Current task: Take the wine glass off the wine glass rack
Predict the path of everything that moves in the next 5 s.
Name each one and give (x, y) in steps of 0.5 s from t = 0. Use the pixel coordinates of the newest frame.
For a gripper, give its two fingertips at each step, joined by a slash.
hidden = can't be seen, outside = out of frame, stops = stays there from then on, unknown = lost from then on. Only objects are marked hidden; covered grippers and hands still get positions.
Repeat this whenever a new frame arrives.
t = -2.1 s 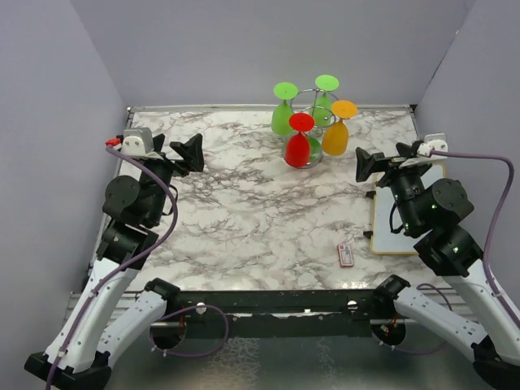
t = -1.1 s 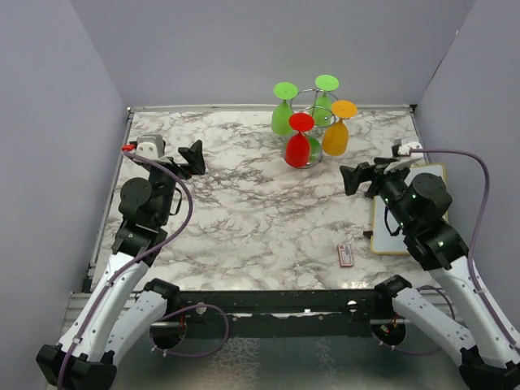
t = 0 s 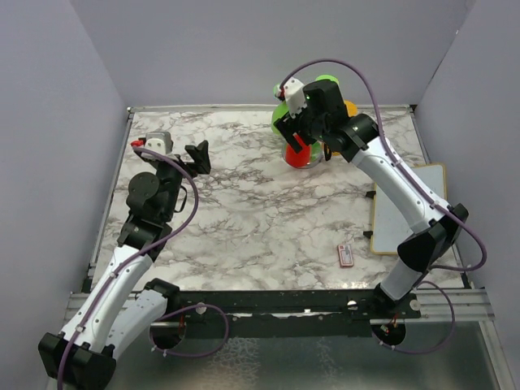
red wine glass: (299, 141) (299, 141) (298, 141) (298, 142) (297, 143) (295, 144) (291, 146) (289, 149) (288, 152) (276, 174) (280, 184)
robot's left gripper: (173, 140)/(206, 140) (176, 141)/(208, 141) (176, 141)/(208, 141) (177, 141)/(209, 142) (177, 142)/(209, 142) (177, 142)/(209, 142) (178, 142)/(210, 142) (178, 142)/(210, 142) (178, 142)/(210, 142) (181, 144)/(213, 144) (198, 158)/(227, 157)
robot's right gripper: (291, 138)/(310, 119) (298, 138)/(309, 122) (297, 135)/(304, 123) (297, 130)/(304, 119) (298, 129)/(302, 121) (296, 128)/(300, 121) (298, 125)/(299, 123) (295, 123)/(296, 123) (298, 126)/(299, 125) (307, 149)/(308, 149) (319, 183)/(320, 183)

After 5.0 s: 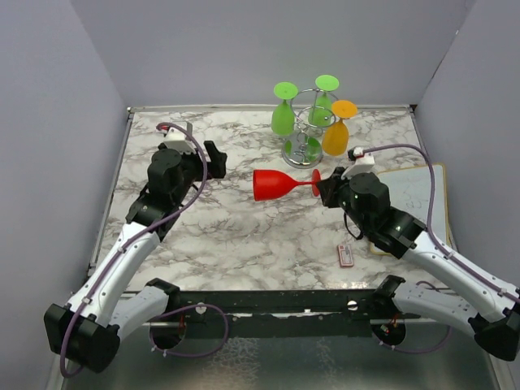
red wine glass: (280, 184) (279, 185) (272, 190) (258, 189) (241, 187) (164, 190) (149, 195) (143, 195) stops
robot's left gripper: (195, 154)/(225, 154) (225, 182)/(244, 181) (242, 196)/(251, 194) (244, 201)/(245, 201) (223, 190)/(223, 190) (151, 198)/(152, 197) (136, 203)/(137, 202) (131, 205)/(135, 198) (114, 196)/(129, 171) (183, 155)/(206, 147) (231, 185)/(249, 190)
robot's right gripper: (319, 181)/(320, 181) (317, 190)/(318, 190) (307, 191)/(308, 192) (298, 200)/(299, 200) (301, 198)/(316, 199) (309, 199)/(323, 201) (313, 198)/(327, 200) (313, 199)/(327, 201) (315, 198)/(329, 201) (316, 198)/(332, 200) (323, 177)/(350, 179)

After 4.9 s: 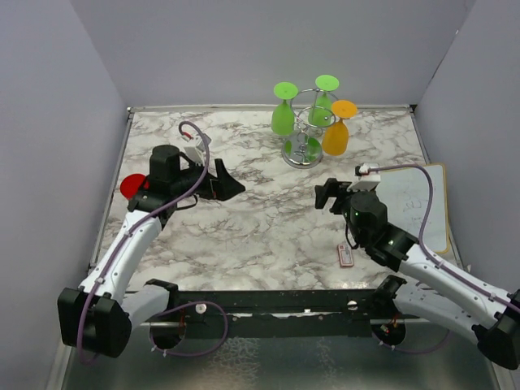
robot's left gripper: (226, 183)/(244, 187) (233, 190)/(253, 198) stops
robot's right gripper: (319, 185)/(346, 186) (355, 133)/(380, 143) (360, 110)/(370, 127) (355, 108)/(356, 121) (355, 108)/(355, 116) (345, 110)/(345, 117) (351, 105)/(352, 115) (352, 104)/(352, 112) (350, 104)/(350, 109) (344, 105)/(344, 109) (345, 108)/(345, 109)

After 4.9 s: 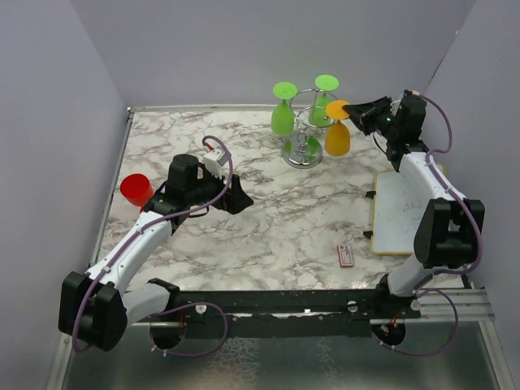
orange wine glass: (338, 130) (343, 127) (351, 133) (365, 135) (319, 156) (277, 187) (264, 199) (258, 202) (244, 193) (207, 181) (188, 191)
robot's left gripper: (234, 191)/(253, 201) (233, 191)/(253, 201) (233, 191)/(252, 200) (232, 190)/(252, 200) (232, 190)/(252, 199) (209, 158)/(235, 158) (228, 172)/(247, 177) (239, 193)/(245, 194) (229, 192)/(230, 192) (189, 177)/(189, 177) (170, 190)/(170, 190)
robot's right gripper: (343, 108)/(343, 109) (353, 104)/(353, 105) (364, 108)/(364, 109) (372, 125)/(373, 125) (324, 185)/(324, 184) (286, 221)/(286, 220) (280, 228)/(280, 227) (276, 228)/(276, 228) (278, 234)/(267, 219) (265, 223)/(265, 192) (284, 132)/(314, 123)

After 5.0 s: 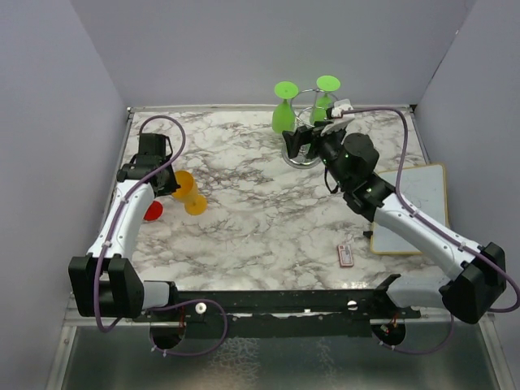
orange wine glass: (188, 191) (177, 191) stops
robot's left gripper: (170, 190)/(170, 190) (160, 190)/(161, 189) (153, 194)/(165, 191) (150, 164)/(175, 157) (224, 137)/(237, 127) (259, 115)/(270, 102) (268, 95)/(279, 80) (267, 92)/(276, 80) (271, 90)/(276, 83) stops
robot's right gripper: (284, 132)/(314, 123) (293, 152)/(323, 145) (297, 148)/(327, 142) (311, 140)/(343, 136) (326, 130)/(360, 130) (332, 121)/(364, 123) (338, 123)/(370, 124) (340, 126)/(372, 127) stops

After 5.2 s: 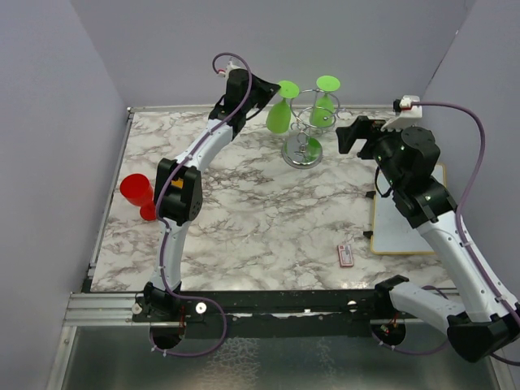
green wine glass: (281, 108) (278, 107) (263, 100) (219, 95) (230, 140) (254, 186) (263, 194) (269, 198) (281, 196) (283, 190) (275, 188)
robot's left gripper: (276, 87)/(277, 86) (271, 84)/(271, 84) (253, 77)/(253, 77) (211, 75)/(211, 74) (222, 142)/(222, 142) (250, 178)/(250, 178) (259, 185)/(260, 185) (263, 189)/(265, 190) (247, 181)/(266, 191) (211, 170)/(237, 178) (200, 164)/(231, 169)
robot's right gripper: (340, 127)/(372, 129) (343, 127)/(375, 128) (343, 127)/(375, 128) (321, 141)/(348, 137) (289, 188)/(298, 185) (273, 194)/(276, 191) (270, 195)/(271, 194) (276, 201)/(276, 201) (289, 212)/(289, 211) (293, 221)/(293, 220) (293, 231)/(293, 230)

